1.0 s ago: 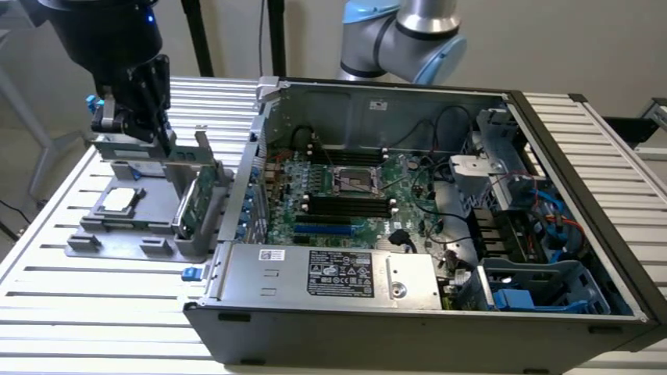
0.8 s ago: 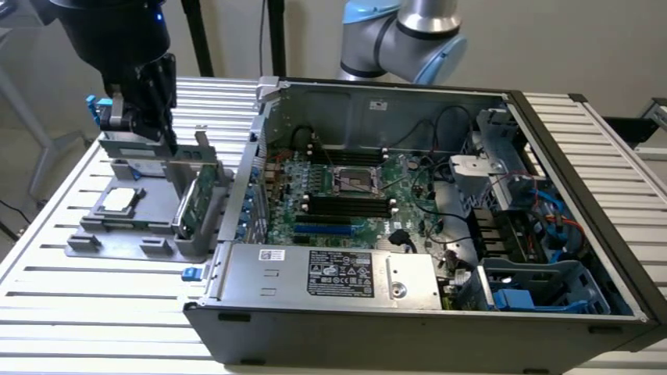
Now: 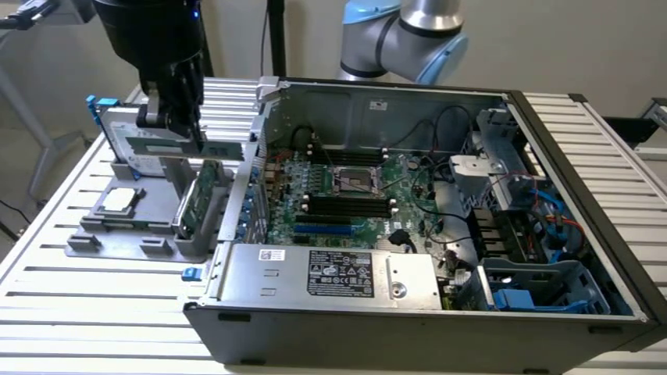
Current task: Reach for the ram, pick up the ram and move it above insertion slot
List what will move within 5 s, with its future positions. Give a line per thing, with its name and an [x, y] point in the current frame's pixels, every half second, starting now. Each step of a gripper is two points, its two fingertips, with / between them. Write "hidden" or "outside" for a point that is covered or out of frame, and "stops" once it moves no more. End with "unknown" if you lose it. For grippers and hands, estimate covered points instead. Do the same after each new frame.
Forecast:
green RAM stick: [185, 149] [204, 148] [222, 146] [242, 144] [261, 142] [281, 141] [299, 141] [315, 139] [328, 135] [337, 130] [344, 124]
gripper: [198, 150]/[197, 152] [216, 149]/[215, 151] [235, 147]/[234, 149] [254, 146]/[253, 148] [272, 145]/[272, 147] [292, 144]/[291, 146] [310, 143]/[310, 145] [328, 142]/[328, 145] [341, 140]/[341, 142] [349, 134]/[349, 136] [355, 127]/[355, 129]

